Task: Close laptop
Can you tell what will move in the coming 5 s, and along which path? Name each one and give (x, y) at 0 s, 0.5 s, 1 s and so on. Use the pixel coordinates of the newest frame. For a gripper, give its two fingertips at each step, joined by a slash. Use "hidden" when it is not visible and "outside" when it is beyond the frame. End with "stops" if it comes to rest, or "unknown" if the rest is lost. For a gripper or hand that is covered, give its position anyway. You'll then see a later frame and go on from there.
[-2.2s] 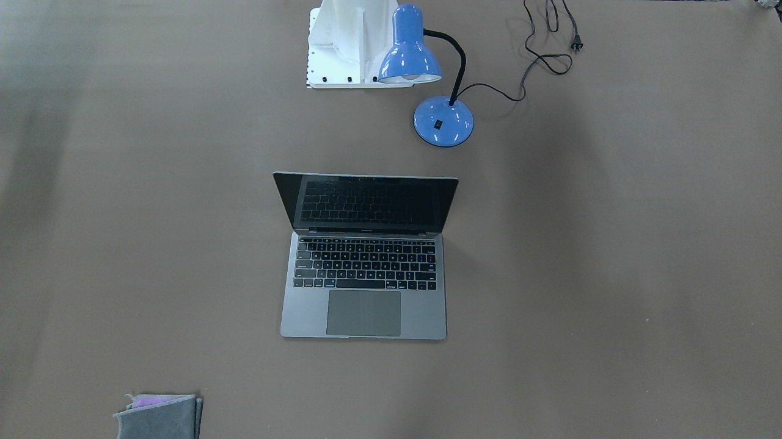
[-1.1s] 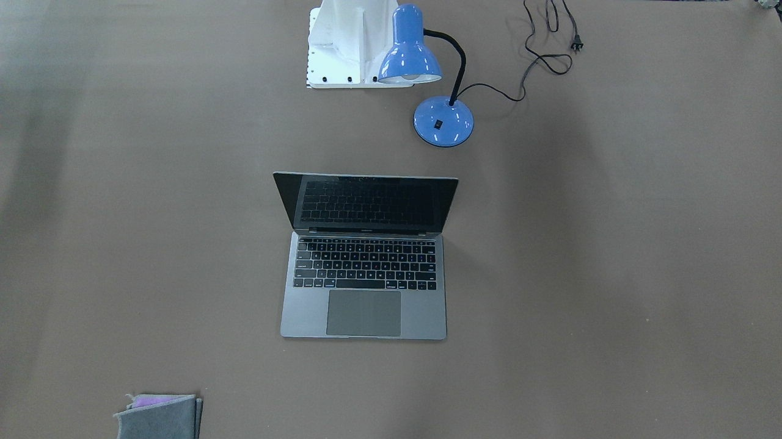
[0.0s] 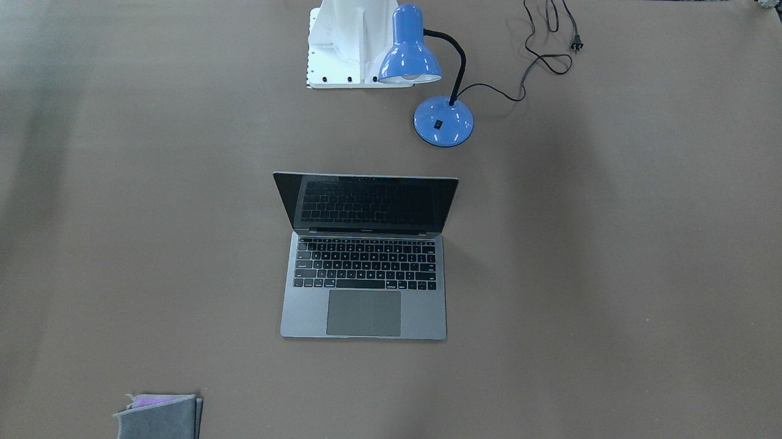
silver laptop: (365, 254) (365, 254) (365, 254) (365, 254) (365, 254) (365, 254) (365, 254) (365, 254) (365, 258) (365, 263) (365, 269)
robot's left gripper: outside outside outside/(775, 167) (694, 174)/(661, 147) (578, 148)/(573, 143) (493, 134)/(493, 134) (444, 137)/(444, 137) (433, 156)/(433, 156) (434, 168)/(434, 168) (433, 175)/(433, 175) (428, 198)/(428, 198)
robot's right gripper: outside outside outside (55, 132)/(31, 142) (127, 110)/(127, 110) (217, 113)/(217, 113) (268, 122)/(268, 122) (296, 140)/(296, 140) (299, 155)/(299, 155) (289, 176)/(289, 176) (286, 208)/(286, 208)

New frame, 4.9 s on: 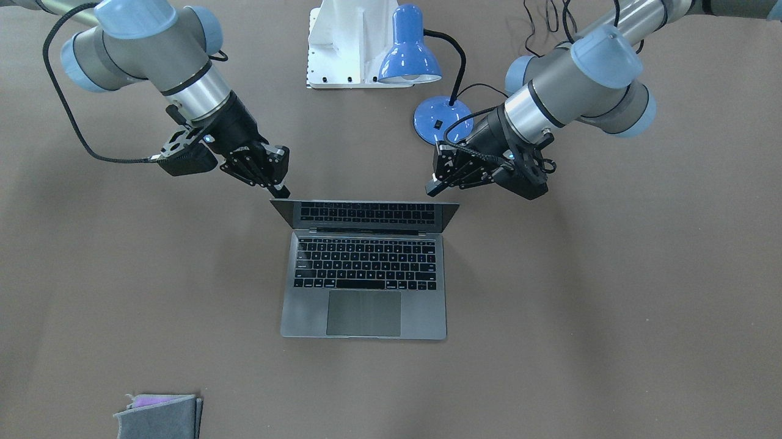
silver laptop: (365, 267) (364, 280) stops
robot's left gripper: (427, 193)/(427, 193) (436, 223)/(436, 223) (445, 267)/(445, 267) (447, 293)/(447, 293) (442, 307)/(442, 307) (438, 301)/(438, 301) (516, 260)/(513, 260) (699, 224)/(653, 215) outside outside outside
robot's right gripper: (286, 200)/(286, 200) (283, 232)/(283, 232) (280, 250)/(280, 250) (281, 268)/(281, 268) (284, 292)/(284, 292) (281, 289)/(281, 289) (200, 265)/(199, 265) (57, 220)/(17, 217) outside outside outside

